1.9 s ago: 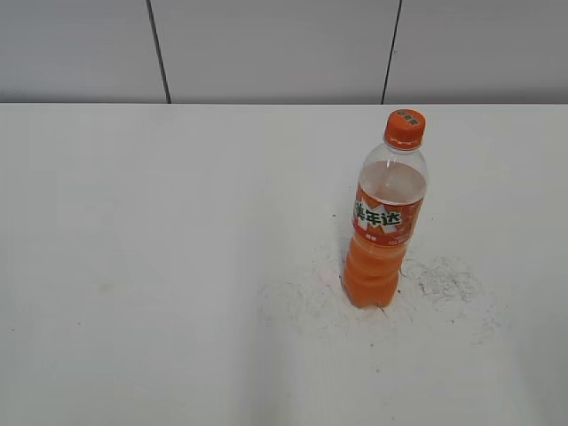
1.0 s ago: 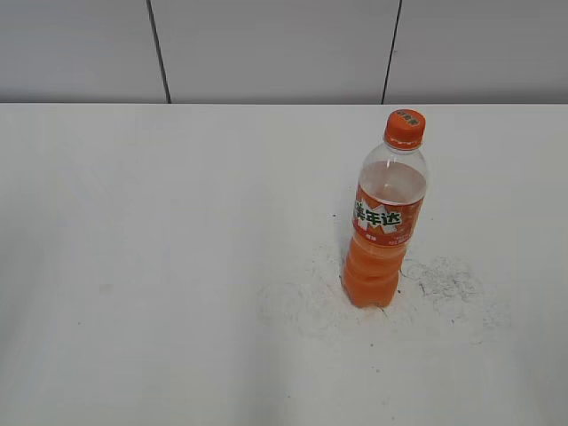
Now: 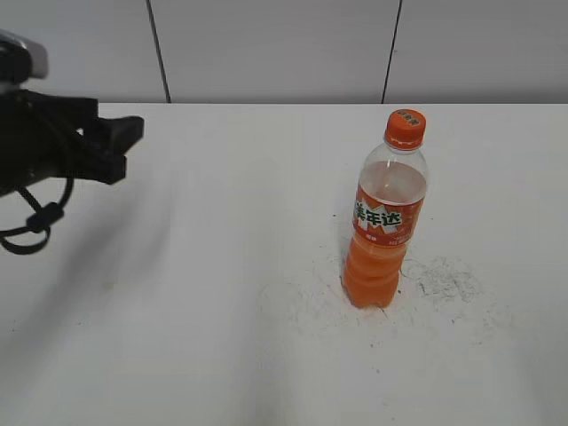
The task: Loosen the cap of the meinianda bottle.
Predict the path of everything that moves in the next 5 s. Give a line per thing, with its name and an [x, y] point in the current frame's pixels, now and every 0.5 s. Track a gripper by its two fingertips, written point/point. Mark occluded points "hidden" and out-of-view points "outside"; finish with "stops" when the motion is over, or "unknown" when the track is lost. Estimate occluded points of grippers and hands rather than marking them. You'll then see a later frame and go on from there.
robot's left gripper: [116, 113]/[154, 130] [236, 179]/[257, 201] [288, 194]/[301, 233] [341, 213]/[351, 256] [344, 214]/[354, 255] [354, 209]/[364, 258] [377, 228]/[386, 277] [383, 219]/[393, 268] [393, 225]/[404, 275] [409, 232]/[423, 280] [410, 238]/[421, 276]

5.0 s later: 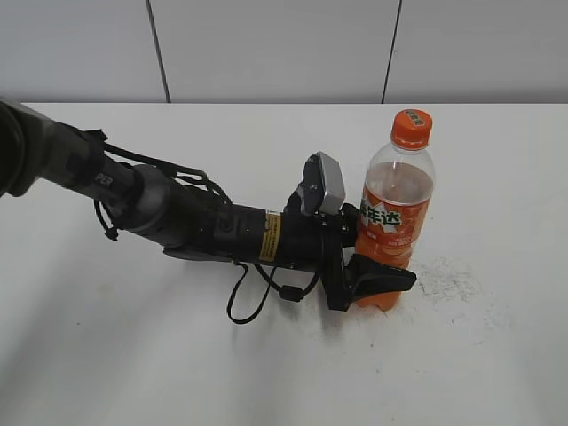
orange soda bottle: [392, 219] [391, 218] [391, 218] [398, 221] [413, 227] stops
orange bottle cap: [412, 128] [412, 127] [411, 127] [418, 128] [436, 133] stops
robot's left gripper: [410, 238]/[421, 276] [410, 239]/[421, 275] [411, 238]/[421, 275] [414, 234]/[426, 269] [430, 247]/[443, 284] stops
robot's right gripper: outside outside outside outside [566, 197]/outside [475, 76]/[521, 88] [405, 94]/[455, 93] [406, 101]/[455, 96] [410, 117]/[459, 112] [415, 147]/[463, 141] [422, 148]/[451, 144]

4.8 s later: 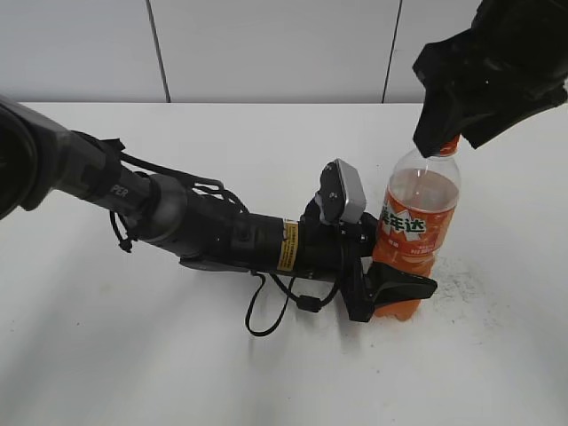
robot's right gripper: [419, 150]/[457, 145] [424, 148]/[449, 143] [432, 152]/[449, 139] [419, 153]/[460, 139] [412, 130]/[449, 131] [420, 140]/[444, 136] [424, 148]/[435, 132] [421, 153]/[434, 132] [422, 144]/[459, 143] [430, 150]/[446, 137] [428, 156]/[455, 132]

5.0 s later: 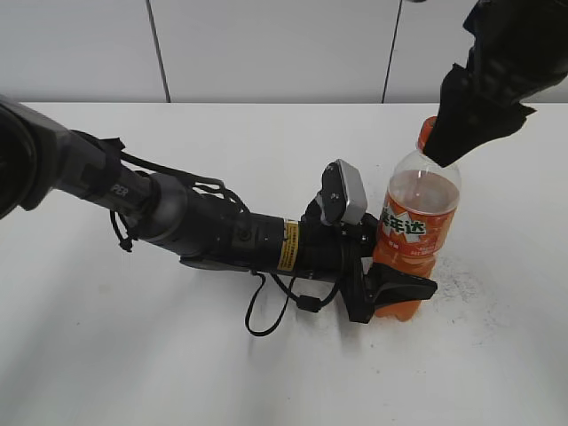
robot's right gripper: [431, 157]/[452, 131] [424, 141]/[451, 139] [433, 150]/[440, 133] [405, 135]/[454, 127] [419, 133]/[443, 131] [422, 142]/[428, 123] [403, 135]/[451, 127] [424, 147]/[447, 141] [433, 155]/[437, 135] [408, 141]/[453, 136] [425, 141]/[448, 136]

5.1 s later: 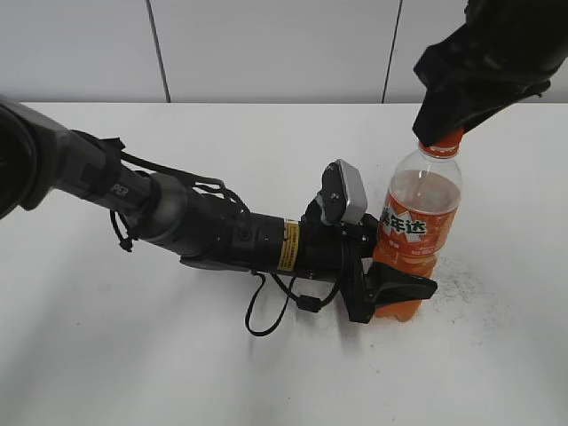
orange bottle cap: [442, 136] [440, 136] [441, 136] [443, 135] [445, 134] [444, 136] [443, 137] [445, 136] [458, 119] hidden [564, 306]
robot's right gripper: [427, 141]/[447, 134] [430, 151]/[430, 130] [400, 137]/[449, 129] [424, 139]/[450, 137] [428, 143]/[446, 132] [427, 146]/[441, 132] [431, 148]/[440, 130] [436, 149]/[440, 129] [447, 136]/[449, 115] [513, 103]/[532, 86] outside

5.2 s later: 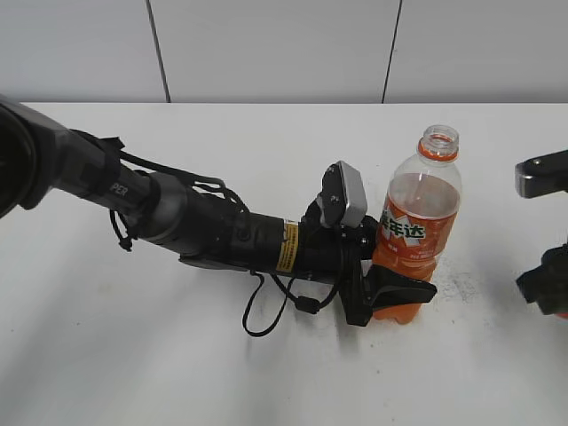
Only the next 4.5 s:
orange soda bottle: [414, 228] [414, 228] [415, 229] [415, 230] [415, 231] [412, 231] [408, 228] [413, 219] [408, 218] [408, 218]
orange bottle cap: [564, 306] [509, 307] [499, 315] [493, 320] stops
robot's left gripper: [432, 256]/[443, 293] [432, 256]/[443, 293] [432, 257]/[443, 293] [432, 257]/[443, 297] [419, 267]/[432, 319] [399, 270]/[409, 321] [381, 271]/[389, 320] [367, 249]/[382, 293] [311, 220]/[331, 263] [158, 176]/[204, 198]
robot's right gripper: [546, 309]/outside [492, 307]/[515, 304] [479, 321]/[502, 319] [472, 319]/[514, 317] [488, 315]/[534, 314] [493, 325]/[539, 324] [493, 327]/[539, 327] [498, 294]/[545, 296] [519, 269]/outside [558, 293]/outside

